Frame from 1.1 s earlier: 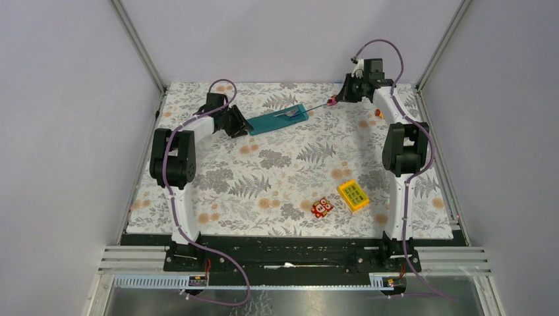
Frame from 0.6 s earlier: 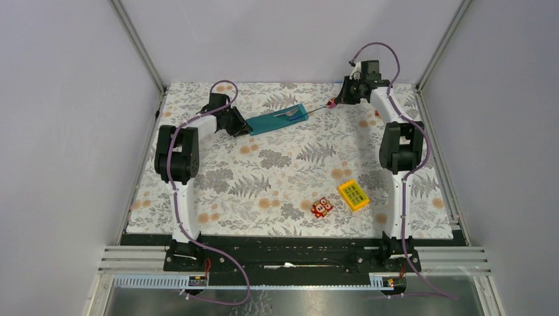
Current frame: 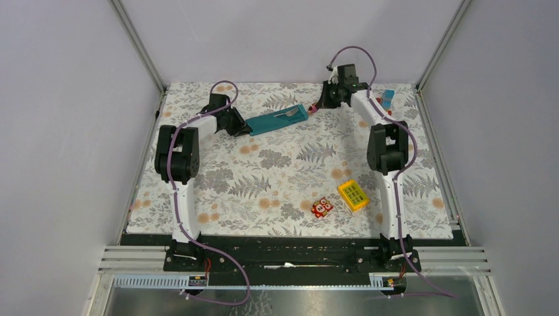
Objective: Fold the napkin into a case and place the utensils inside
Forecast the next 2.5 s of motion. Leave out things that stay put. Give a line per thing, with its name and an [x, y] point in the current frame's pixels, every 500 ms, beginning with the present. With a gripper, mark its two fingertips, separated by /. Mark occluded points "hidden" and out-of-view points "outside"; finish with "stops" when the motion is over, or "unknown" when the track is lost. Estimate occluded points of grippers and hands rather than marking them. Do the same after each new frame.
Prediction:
pink metallic spoon: [300, 114] [285, 119] [279, 122] stops
robot's left gripper: [249, 131]/[251, 130] [249, 131]/[252, 130] [249, 131]/[252, 129] [243, 136]/[249, 132] [239, 127]/[249, 126] [182, 115]/[205, 131]
robot's right gripper: [316, 107]/[316, 107] [300, 111]/[300, 111] [296, 117]/[296, 117] [298, 115]/[310, 117] [319, 134]/[340, 133] [377, 137]/[404, 135]

